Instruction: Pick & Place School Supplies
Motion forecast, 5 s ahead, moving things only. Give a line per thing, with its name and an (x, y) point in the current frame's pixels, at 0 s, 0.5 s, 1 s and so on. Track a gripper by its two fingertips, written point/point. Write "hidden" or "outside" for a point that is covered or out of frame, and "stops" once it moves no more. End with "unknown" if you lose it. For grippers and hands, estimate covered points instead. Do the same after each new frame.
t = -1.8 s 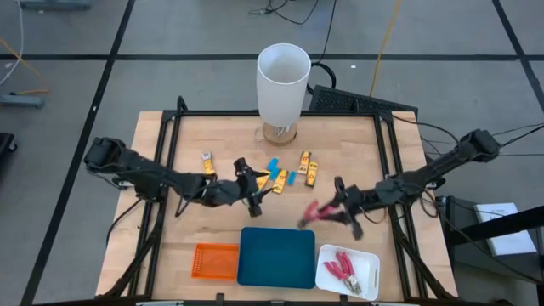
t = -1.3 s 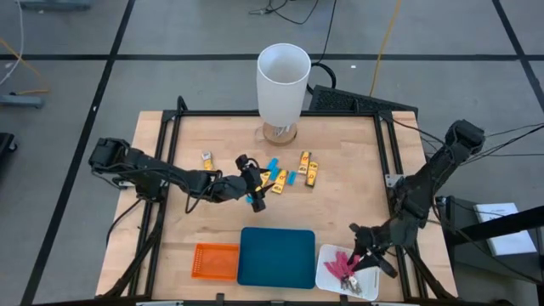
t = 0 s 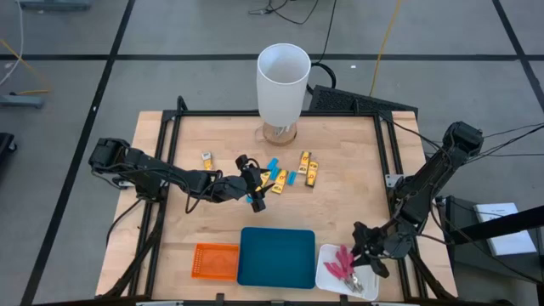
pink-handled pliers: (347, 266) (342, 266) (334, 270) stops
robot's left gripper: (270, 170)/(274, 183) (270, 170)/(274, 183) (270, 170)/(275, 183) (259, 169)/(263, 182) (234, 163)/(241, 171) (212, 169)/(222, 172) (202, 169)/(212, 170) (204, 166)/(215, 167) (202, 168)/(213, 171) (205, 168)/(215, 171) (210, 167)/(214, 169)
robot's right gripper: (351, 266)/(349, 260) (344, 265)/(341, 257) (332, 251)/(330, 243) (330, 229)/(328, 220) (333, 187)/(334, 180) (337, 161)/(347, 147) stops

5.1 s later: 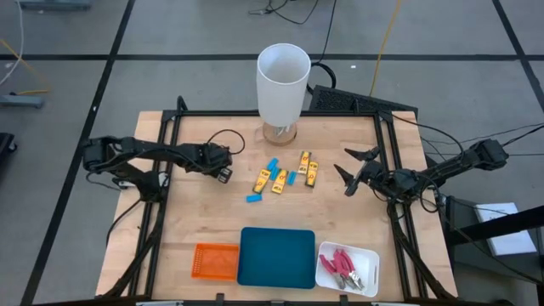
yellow glue tube: hidden hidden (265, 167) (273, 169) (278, 171) (276, 172) (274, 174) (276, 191) (281, 218) (285, 245) (290, 252)
robot's left gripper: (212, 166)/(217, 169) (252, 167)/(254, 172) (262, 161)/(263, 166) (271, 163)/(272, 167) (273, 163)/(274, 168) (274, 165)/(275, 170) (275, 171)/(278, 181) (270, 182)/(276, 201) (261, 175)/(265, 196) (263, 169)/(268, 189) (263, 169)/(268, 189)
robot's right gripper: (334, 165)/(343, 151) (323, 174)/(328, 160) (294, 178)/(298, 166) (285, 175)/(290, 165) (279, 175)/(283, 165) (280, 173)/(282, 168) (280, 175)/(281, 173) (283, 204)/(282, 201) (299, 249)/(297, 245) (293, 256)/(291, 253) (293, 256)/(289, 246)

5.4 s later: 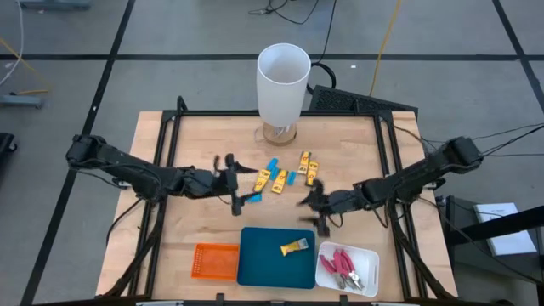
yellow glue tube: (312, 174) (312, 174) hidden (319, 178) (318, 179) (318, 179) (318, 180) (318, 180) (318, 181) (314, 180) (303, 196)
robot's left gripper: (259, 171)/(262, 191) (245, 158)/(251, 175) stops
robot's right gripper: (297, 218)/(297, 206) (306, 181)/(312, 171) (304, 193)/(309, 184) (325, 189)/(331, 181) (323, 185)/(328, 174) (325, 184)/(331, 174) (322, 189)/(326, 177) (321, 189)/(324, 178) (322, 187)/(324, 180) (316, 185)/(317, 178) (305, 201)/(304, 193)

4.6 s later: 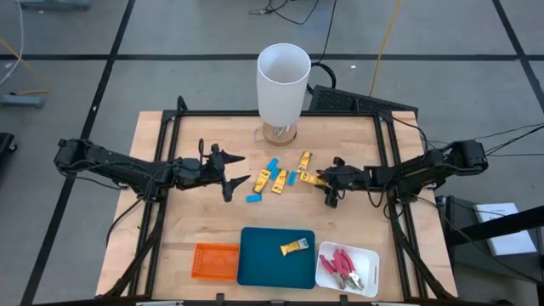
yellow glue tube: (313, 179) (301, 199) (291, 224) (282, 254) (282, 258) (282, 263) stops
robot's right gripper: (314, 185)/(316, 178) (304, 205)/(303, 197) (297, 229)/(294, 219) (289, 260)/(285, 251) (289, 260)/(285, 251) (290, 262)/(284, 248) (293, 227)/(291, 213) (300, 172)/(305, 161) (302, 161)/(310, 152) (291, 165)/(298, 156) (295, 183)/(301, 175)

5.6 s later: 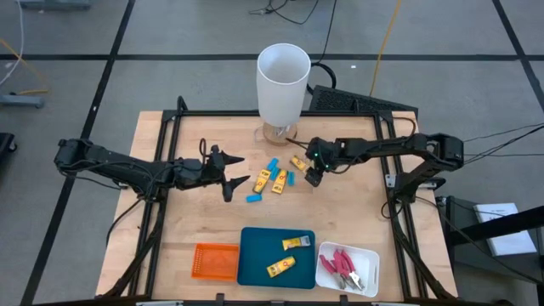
yellow glue tube: (301, 165) (301, 166) (301, 165) (300, 165) (300, 162) (298, 161) (286, 171) (279, 194) (273, 214) (276, 230) (281, 245)
robot's right gripper: (308, 174)/(314, 165) (304, 175)/(310, 165) (305, 177)/(310, 166) (305, 175)/(311, 165) (305, 172)/(309, 166) (302, 171)/(305, 164) (291, 181)/(293, 174) (287, 204)/(287, 196) (281, 223)/(280, 214) (287, 241)/(285, 232) (290, 253)/(287, 243)

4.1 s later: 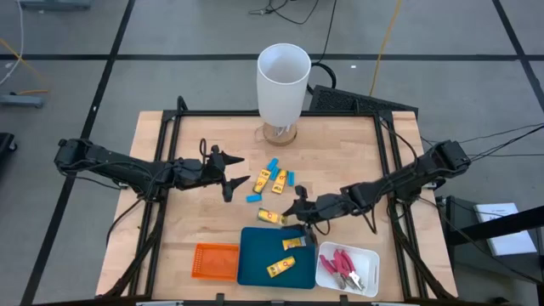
yellow glue tube: (272, 218) (277, 233) (282, 248) (287, 259) (288, 260) (295, 271) (297, 276) stops
robot's left gripper: (245, 160)/(251, 176) (245, 160)/(251, 176) (245, 160)/(251, 176) (245, 160)/(251, 176) (245, 160)/(251, 176) (245, 160)/(251, 176) (245, 164)/(251, 177) (248, 186)/(253, 201) (247, 187)/(250, 204) (251, 194)/(253, 210) (250, 195)/(252, 210)
robot's right gripper: (281, 226)/(280, 217) (287, 243)/(285, 234) (292, 257)/(289, 248) (300, 267)/(296, 258) (300, 267)/(296, 258) (300, 268)/(295, 256) (297, 249)/(293, 236) (293, 215)/(291, 203) (294, 210)/(293, 198) stops

